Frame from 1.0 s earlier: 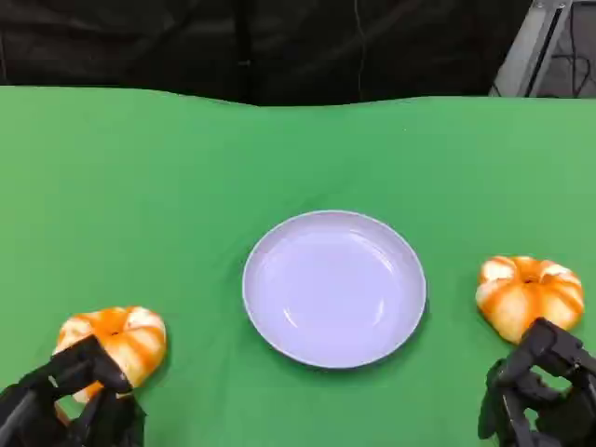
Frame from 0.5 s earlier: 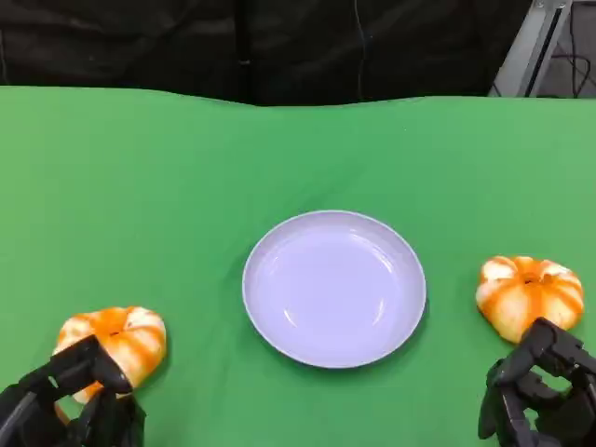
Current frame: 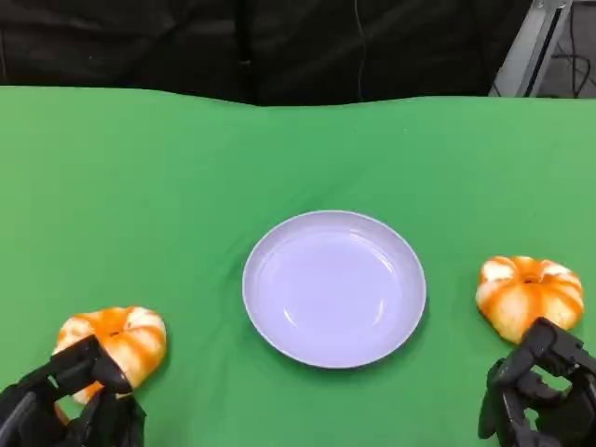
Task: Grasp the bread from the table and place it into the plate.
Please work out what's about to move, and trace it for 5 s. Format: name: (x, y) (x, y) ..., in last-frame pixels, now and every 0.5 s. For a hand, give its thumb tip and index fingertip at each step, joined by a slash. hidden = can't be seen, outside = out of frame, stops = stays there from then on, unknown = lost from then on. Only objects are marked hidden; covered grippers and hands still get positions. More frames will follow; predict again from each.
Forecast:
orange striped bread roll: (111, 355) (111, 355) (111, 355) (111, 355) (111, 355) (111, 355) (111, 354) (112, 352) (115, 346) (118, 339) (173, 294)
left robot hand: (114, 393)/(127, 388) (140, 413)/(149, 336) (153, 411)/(154, 310) (163, 402)/(155, 291) (151, 401)/(146, 294) (138, 399)/(137, 297) (129, 398)/(130, 301) (133, 397)/(130, 312) (137, 385)/(130, 316) (141, 365)/(130, 315) (193, 319)/(185, 269)

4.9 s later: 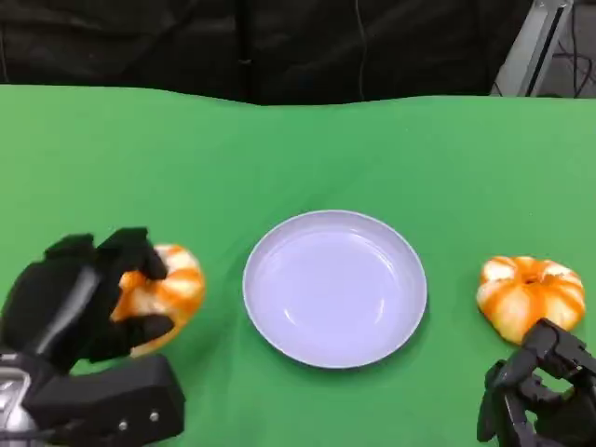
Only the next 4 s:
orange striped bread roll: (151, 300) (263, 271) (320, 272) (309, 301) stops
left robot hand: (171, 324)/(162, 275) (278, 297)/(276, 248) (325, 300)/(338, 249) (325, 318)/(353, 239) (297, 287)/(315, 213) (242, 298)/(252, 241) (148, 371)/(152, 350) (107, 397)/(109, 391) (105, 393)/(107, 390)

